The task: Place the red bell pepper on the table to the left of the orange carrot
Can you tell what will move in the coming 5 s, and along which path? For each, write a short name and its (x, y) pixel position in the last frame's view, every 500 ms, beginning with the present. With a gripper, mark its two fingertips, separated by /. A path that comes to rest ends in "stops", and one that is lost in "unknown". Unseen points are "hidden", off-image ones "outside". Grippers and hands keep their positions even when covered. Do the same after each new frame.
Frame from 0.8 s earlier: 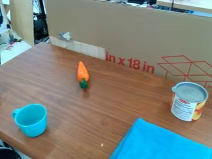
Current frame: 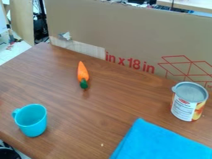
red bell pepper: hidden hidden hidden hidden hidden hidden (2, 66) (20, 53) (29, 56) (37, 59) (40, 59)
black robot gripper: outside outside outside outside outside outside (0, 55)/(0, 53) (14, 45)/(18, 43) (24, 48)/(28, 46) (34, 50)/(37, 49) (28, 42)/(43, 45)

